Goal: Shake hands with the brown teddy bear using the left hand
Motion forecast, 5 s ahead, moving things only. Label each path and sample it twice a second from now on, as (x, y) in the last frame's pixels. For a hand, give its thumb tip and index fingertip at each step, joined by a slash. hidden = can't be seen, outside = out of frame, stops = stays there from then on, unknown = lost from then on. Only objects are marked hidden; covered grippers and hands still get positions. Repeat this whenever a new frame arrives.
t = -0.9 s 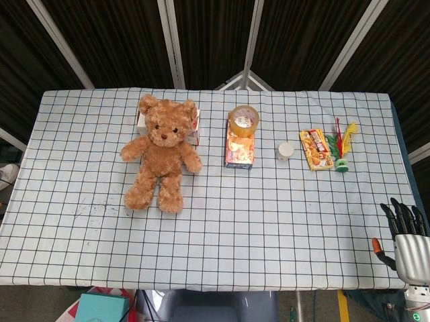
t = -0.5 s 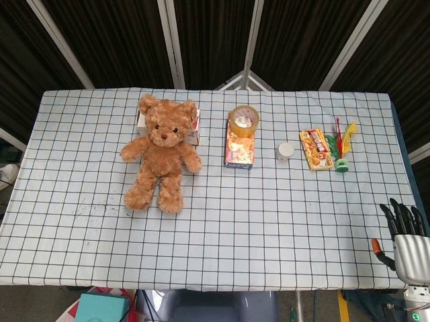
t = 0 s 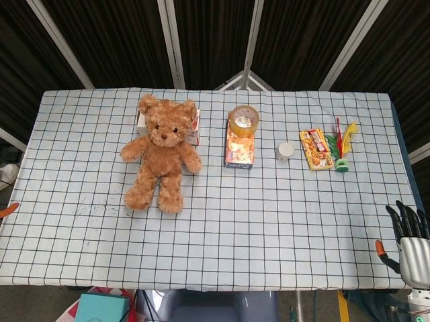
brown teddy bear: (162, 153) (162, 153) (162, 153) (162, 153) (165, 153) (163, 153) (159, 154) (157, 154) (159, 154) (161, 153) (153, 155)
left robot hand: (19, 204)/(1, 172) (73, 183)/(59, 152) (129, 166)/(120, 142) (137, 159)/(130, 143) (138, 153)/(130, 140) (138, 155)/(129, 142) (135, 161)/(126, 147) (133, 164)/(125, 150) (133, 161)/(125, 147) (134, 157)/(126, 142) (127, 167)/(119, 153)

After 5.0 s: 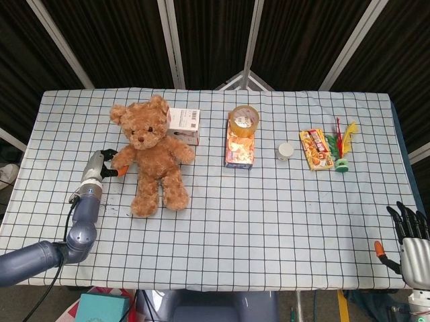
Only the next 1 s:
left robot hand: (127, 167)/(119, 153) (132, 163)/(122, 148) (112, 173)/(92, 143)

